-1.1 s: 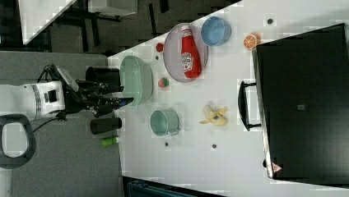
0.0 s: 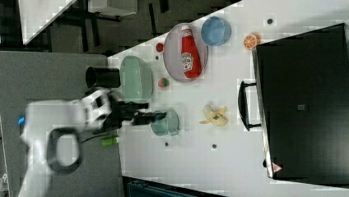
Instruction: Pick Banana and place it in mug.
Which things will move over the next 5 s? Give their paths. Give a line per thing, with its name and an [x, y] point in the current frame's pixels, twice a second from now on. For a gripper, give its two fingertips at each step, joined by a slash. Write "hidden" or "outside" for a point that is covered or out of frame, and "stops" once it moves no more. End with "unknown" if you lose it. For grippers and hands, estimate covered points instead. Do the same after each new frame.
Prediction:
peeled yellow toy banana: [215, 116] [215, 116] [215, 116] [213, 116] [193, 116] [174, 116] [140, 119] [133, 127] [130, 133] [152, 126] [162, 123]
black robot gripper: [149, 106]/[166, 114] [169, 110]/[184, 113] [188, 114]/[202, 111] [203, 117]/[215, 110] [183, 116]/[195, 109] [162, 115]/[176, 109] [130, 117]/[144, 112] [126, 123]/[136, 122] [125, 129]/[133, 130] [142, 126]/[150, 129] [144, 124]/[157, 130]

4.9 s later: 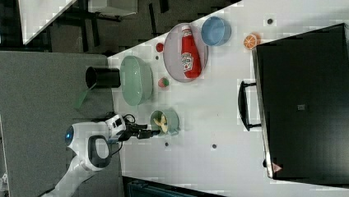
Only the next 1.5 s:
black robot gripper: [148, 126]/[160, 132] [133, 117]/[146, 126] [119, 109]/[134, 121] [119, 109]/[135, 132]

